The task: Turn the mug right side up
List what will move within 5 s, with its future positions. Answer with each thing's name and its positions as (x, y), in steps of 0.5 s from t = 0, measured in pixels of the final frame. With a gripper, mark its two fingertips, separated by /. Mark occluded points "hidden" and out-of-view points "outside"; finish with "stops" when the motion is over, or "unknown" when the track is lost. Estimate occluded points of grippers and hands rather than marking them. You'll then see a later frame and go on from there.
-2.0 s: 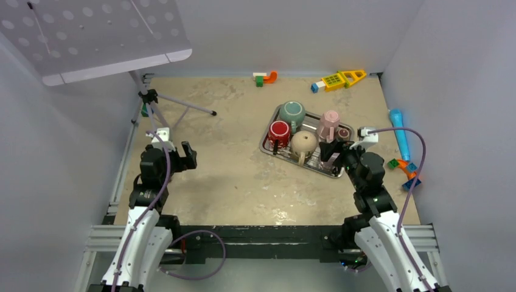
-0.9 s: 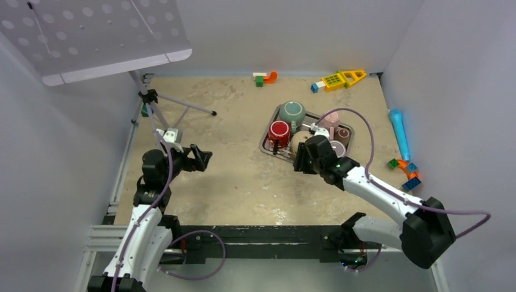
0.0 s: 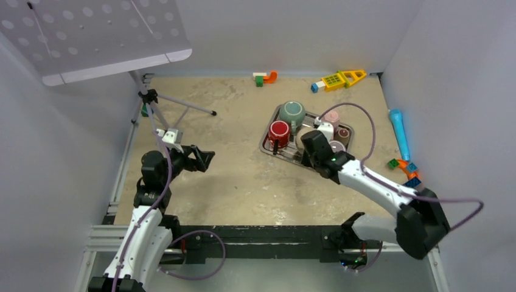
beige round mug: (306, 141) (286, 112) (240, 106) (235, 108) (235, 107) (220, 109) (202, 120) (191, 156) (203, 146) (205, 140) (205, 140)
robot's left gripper: (195, 147)/(213, 152) (209, 129)/(219, 137) (212, 116)/(215, 127) (211, 115)/(210, 127) (211, 114)/(210, 127) (211, 108)/(209, 114) (212, 118)/(212, 118) (200, 160)/(201, 161) (212, 153)/(212, 153) (211, 143)/(222, 149) (219, 132)/(228, 143)
robot's right gripper: (304, 156)/(307, 156) (283, 133)/(286, 132) (247, 130)/(247, 126) (239, 133)/(239, 129) (243, 130)/(243, 126) (228, 133)/(228, 130) (238, 131)/(245, 117) (271, 127)/(290, 128) (271, 135)/(287, 137) (271, 144)/(284, 145) (283, 143)/(285, 144)

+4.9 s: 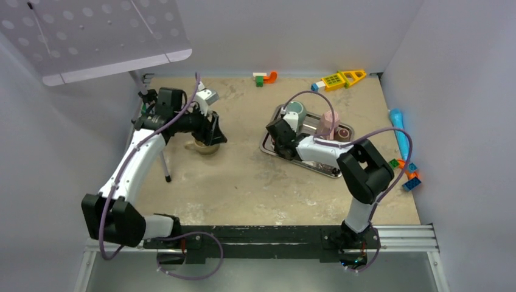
bright red mug: hidden (286, 98) (260, 102) (236, 106) (230, 122) (231, 141) (234, 151) stops
lilac mug: (332, 154) hidden hidden hidden hidden (332, 154) (332, 154) (332, 154) (332, 154) (320, 132) (300, 101)
robot's left gripper: (217, 131)/(227, 140) (227, 132)/(233, 139) (226, 104)/(227, 119) (235, 106)/(233, 115) (235, 116)/(236, 117) (229, 152)/(230, 153) (235, 155)/(235, 156) (235, 153)/(238, 159) (242, 139)/(247, 148) (241, 137)/(246, 149) (248, 123)/(252, 136)
robot's right gripper: (281, 145)/(283, 145) (282, 114)/(284, 114) (258, 119)/(259, 117) (238, 126)/(239, 123) (251, 125)/(259, 113) (310, 132)/(330, 137) (326, 154)/(344, 162) (320, 151)/(336, 159) (320, 158)/(326, 160) (308, 154)/(310, 154) (296, 111)/(297, 110)

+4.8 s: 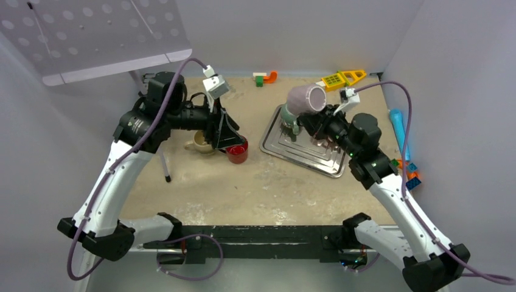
lilac mug: (306, 100) (287, 103) (267, 107) (244, 115) (213, 149) (198, 164) stops
green mug: (293, 115) (293, 115) (293, 115) (293, 115) (293, 115) (293, 115) (292, 115) (291, 109) (285, 91) (274, 86) (262, 97)
robot's left gripper: (241, 128)/(246, 140) (252, 106)/(252, 125) (257, 107)/(254, 124) (247, 123)/(248, 124) (207, 168)/(207, 169) (202, 174)/(203, 174) (199, 166)/(204, 175) (213, 150)/(218, 160) (239, 129)/(246, 140) (249, 103)/(248, 122) (252, 110)/(250, 120)
robot's right gripper: (300, 117)/(302, 117) (290, 125)/(291, 123) (270, 130)/(270, 127) (277, 111)/(289, 105) (317, 121)/(334, 122) (296, 116)/(315, 113) (288, 127)/(299, 125) (292, 125)/(295, 125) (295, 94)/(298, 92) (285, 120)/(286, 115) (267, 121)/(268, 117)

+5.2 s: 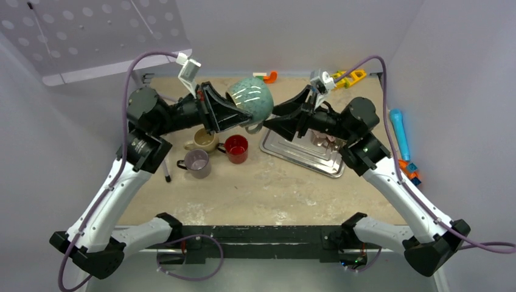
green mug: (250, 102) (224, 156) (225, 168) (227, 172) stops
pink mug: (324, 131) (324, 131) (324, 131) (324, 131) (322, 130) (313, 117) (298, 107) (283, 103) (270, 122) (248, 151) (252, 162)
robot's left gripper: (253, 113)/(253, 113) (230, 167)/(231, 168) (230, 179)/(230, 179) (229, 181)/(232, 185) (240, 156)/(244, 164) (241, 134)/(247, 149) (269, 111)/(271, 126) (272, 107)/(272, 116) (266, 128)/(267, 130) (261, 151)/(262, 153) (266, 169)/(266, 171)
robot's right gripper: (264, 121)/(269, 109) (313, 105)/(331, 106) (323, 118)/(340, 118) (316, 113)/(337, 112) (316, 118)/(332, 117) (308, 95)/(325, 94) (293, 94)/(302, 82) (276, 97)/(280, 87) (310, 88)/(328, 92) (341, 109)/(362, 115) (335, 123)/(354, 128)

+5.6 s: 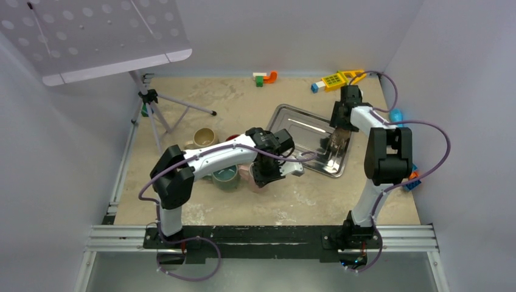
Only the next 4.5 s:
small maroon mug: (342, 134) (333, 125) (316, 108) (304, 120) (274, 125) (248, 149) hidden hidden (210, 195) (210, 195)
robot's left gripper: (261, 184)/(262, 186) (266, 167)/(270, 184) (253, 126)/(259, 153) (274, 121)/(273, 146) (274, 132)/(274, 134) (236, 169)/(236, 170) (207, 206)/(206, 207) (213, 192)/(211, 216) (206, 141)/(227, 160) (159, 147)/(185, 142)
robot's right gripper: (336, 127)/(351, 130) (335, 128)/(348, 130) (320, 87)/(332, 87) (296, 116)/(299, 101) (270, 119)/(270, 106) (281, 102)/(300, 97) (297, 114)/(319, 115) (301, 117)/(324, 119) (327, 113)/(349, 120) (350, 113)/(370, 125)

